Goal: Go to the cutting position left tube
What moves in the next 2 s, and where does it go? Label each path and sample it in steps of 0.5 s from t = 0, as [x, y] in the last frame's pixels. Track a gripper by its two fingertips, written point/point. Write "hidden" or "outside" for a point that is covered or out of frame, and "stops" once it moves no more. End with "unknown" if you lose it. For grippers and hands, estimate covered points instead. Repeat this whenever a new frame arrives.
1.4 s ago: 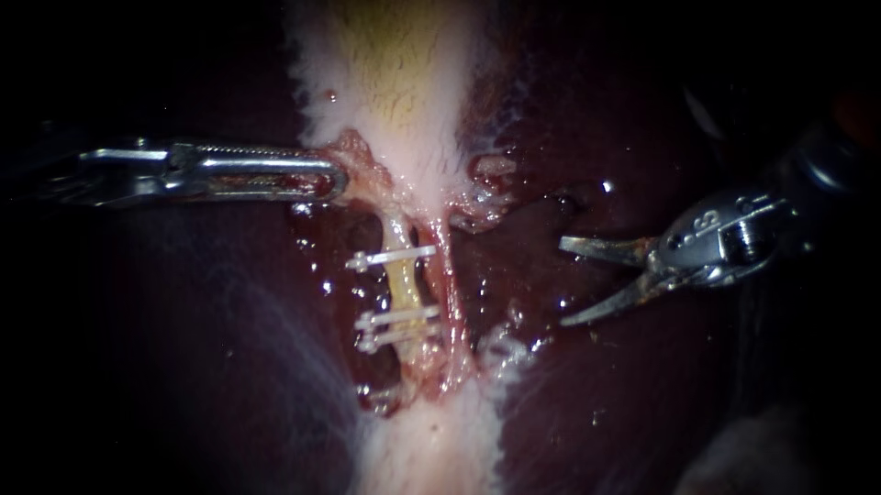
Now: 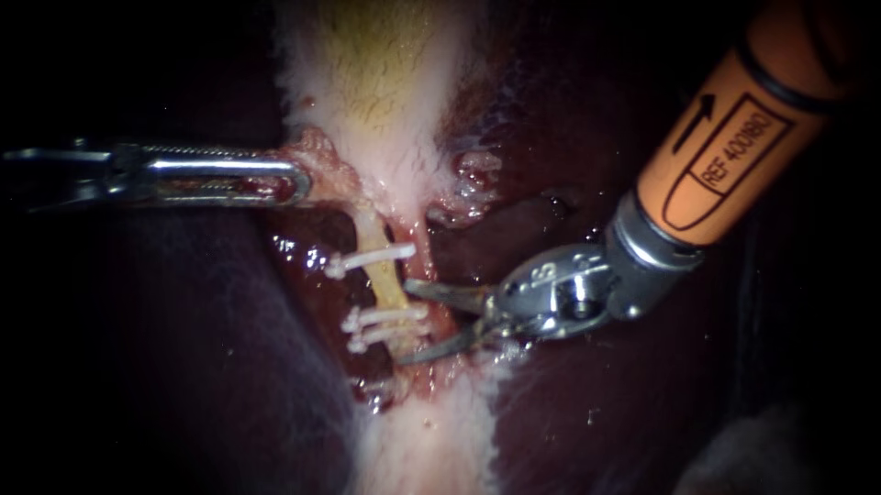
yellowish tube with white clips: [387, 289] [387, 288] [385, 287] [378, 288] [365, 292]
right gripper: [405, 285]/[395, 362] [391, 274]/[378, 345] [384, 262]/[354, 328] [347, 276]/[327, 336] [304, 290]/[297, 353]

